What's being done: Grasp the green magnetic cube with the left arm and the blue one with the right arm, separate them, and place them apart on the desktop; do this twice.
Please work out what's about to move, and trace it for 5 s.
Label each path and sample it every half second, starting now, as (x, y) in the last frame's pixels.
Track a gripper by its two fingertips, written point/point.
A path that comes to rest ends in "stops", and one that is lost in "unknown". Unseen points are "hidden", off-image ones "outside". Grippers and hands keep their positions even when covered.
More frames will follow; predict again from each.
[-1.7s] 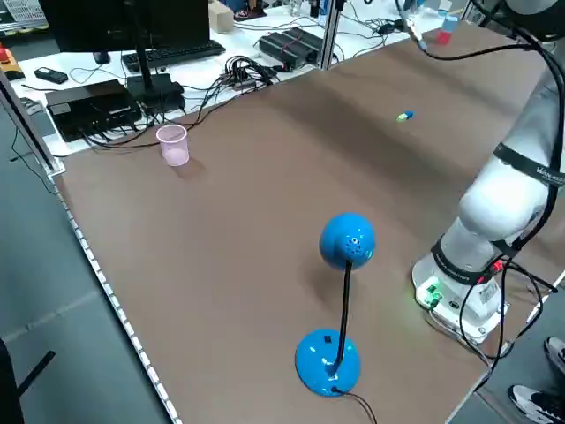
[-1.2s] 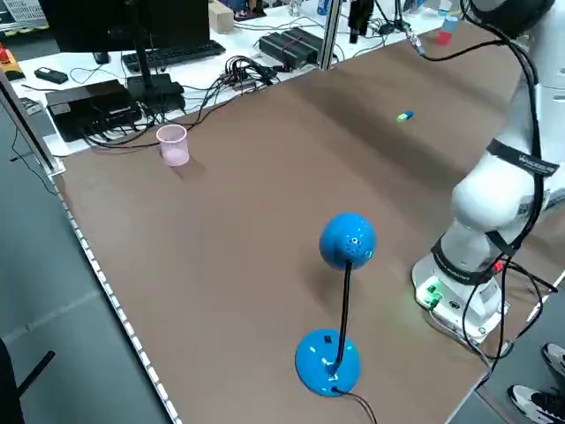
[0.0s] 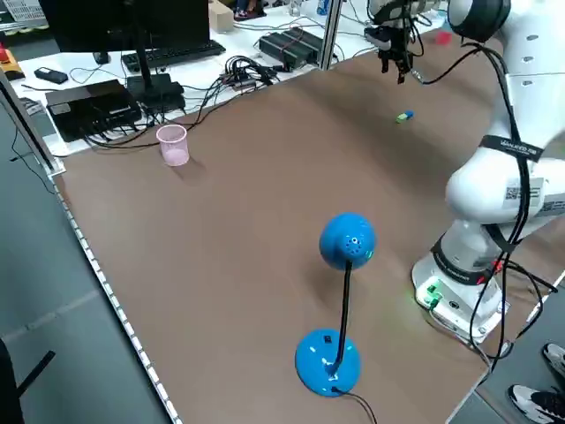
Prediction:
left gripper: (384, 72)/(401, 83) (383, 92)/(401, 102) (386, 103)/(404, 114) (393, 110)/(410, 122) (393, 111)/(409, 123) (393, 113)/(409, 124) (394, 115)/(407, 125) (395, 118)/(405, 125) stops
right gripper: outside outside outside outside outside outside outside (420, 103)/(429, 106) (414, 110)/(424, 114) (409, 113)/(419, 118) (408, 114)/(415, 119)

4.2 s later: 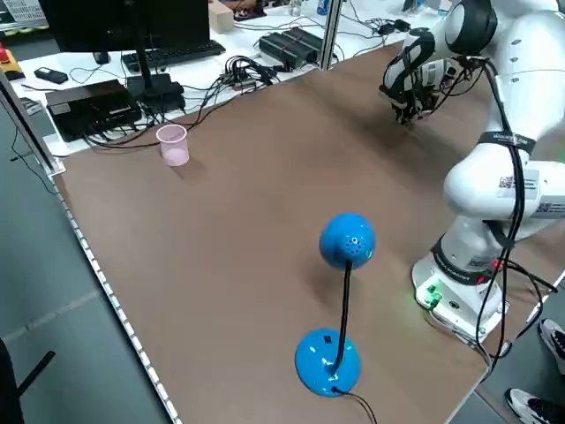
left gripper: (398, 119)/(403, 124) (398, 119)/(403, 124) (397, 119)/(403, 124) (397, 119)/(403, 124) (372, 105)/(377, 110) (347, 93)/(351, 98) (325, 88)/(329, 93) (339, 92)/(347, 98) (363, 98)/(374, 106) (386, 104)/(401, 114) (396, 111)/(410, 121)

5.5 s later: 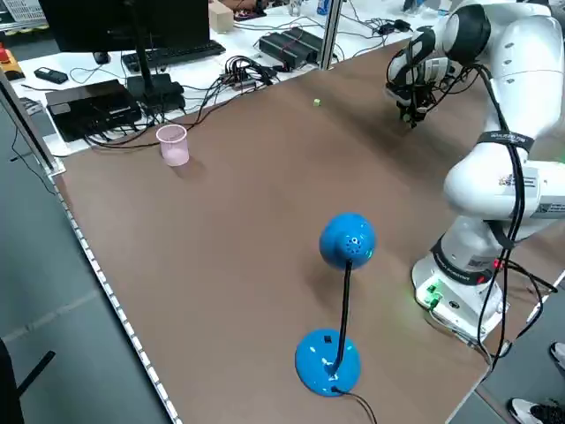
left gripper: (402, 119)/(413, 127) (400, 120)/(409, 127) (398, 121)/(405, 126) (395, 120)/(401, 124) (405, 127)/(411, 131) (435, 149)/(442, 153) (446, 159)/(456, 161) (421, 141)/(434, 141) (381, 95)/(394, 103) (390, 99)/(403, 108) (398, 104)/(413, 113)
right gripper: (408, 114)/(414, 119) (408, 114)/(414, 119) (408, 113)/(413, 119) (408, 108)/(417, 113) (412, 90)/(424, 96) (419, 66)/(431, 71) (423, 55)/(436, 61) (423, 64)/(438, 71) (422, 73)/(440, 83) (419, 84)/(434, 93) (415, 96)/(429, 103)

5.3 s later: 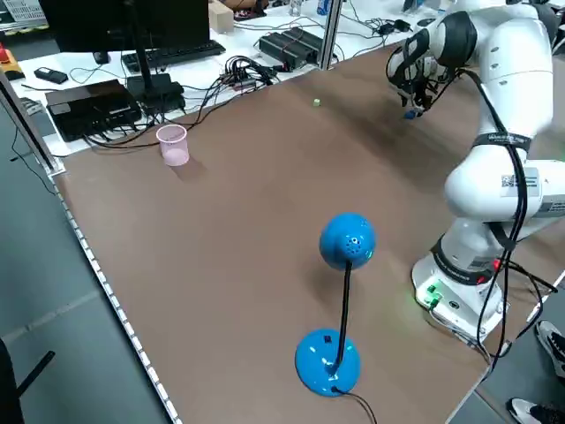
right gripper: (413, 102)/(426, 109) (410, 111)/(422, 116) (410, 112)/(419, 117) (411, 111)/(417, 116) (414, 108)/(419, 112) (416, 105)/(422, 109) (418, 102)/(425, 106) (417, 101)/(423, 105) (418, 97)/(423, 100) (419, 93)/(425, 97) (424, 95)/(430, 99)

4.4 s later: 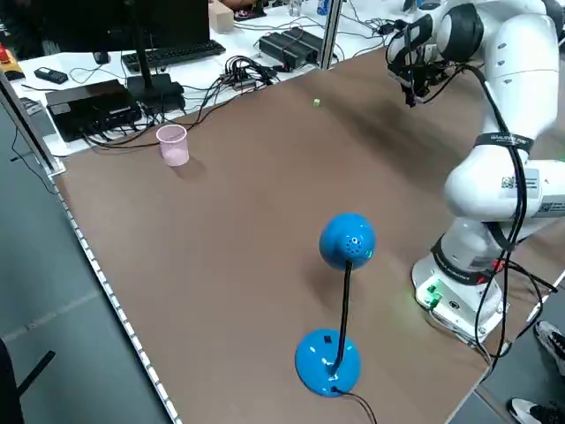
left gripper: (408, 103)/(412, 107) (410, 102)/(418, 109) (412, 101)/(424, 111) (409, 96)/(424, 108) (387, 74)/(398, 85) (365, 51)/(373, 62) (344, 32)/(350, 41) (322, 18)/(331, 23) stops
right gripper: (418, 93)/(424, 96) (423, 95)/(429, 98) (429, 97)/(434, 101) (437, 102)/(443, 106) (461, 118)/(467, 122) (485, 134)/(491, 138) (495, 140)/(504, 142) (486, 132)/(499, 127) (467, 128)/(476, 126) (447, 125)/(454, 124) (431, 122)/(436, 123)

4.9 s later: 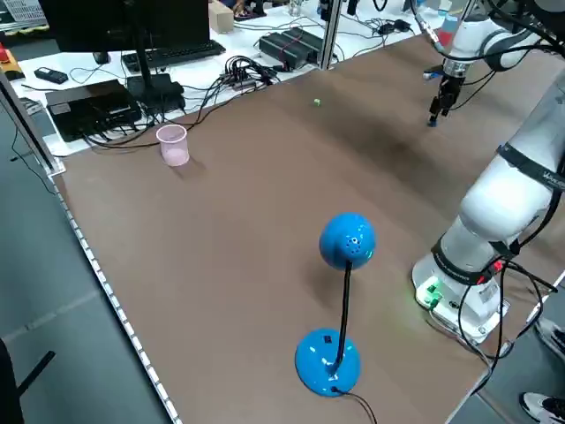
blue magnetic cube: (433, 123) hidden hidden hidden hidden hidden hidden hidden (378, 81) stops
right gripper: (431, 123)/(436, 123) (430, 121)/(435, 122) (429, 120)/(433, 121) (423, 98)/(428, 99) (415, 64)/(419, 64) (398, 66)/(403, 67) (384, 69)/(389, 69) (380, 72)/(386, 72) (376, 76)/(383, 75) (387, 43)/(394, 43) (394, 23)/(401, 24)

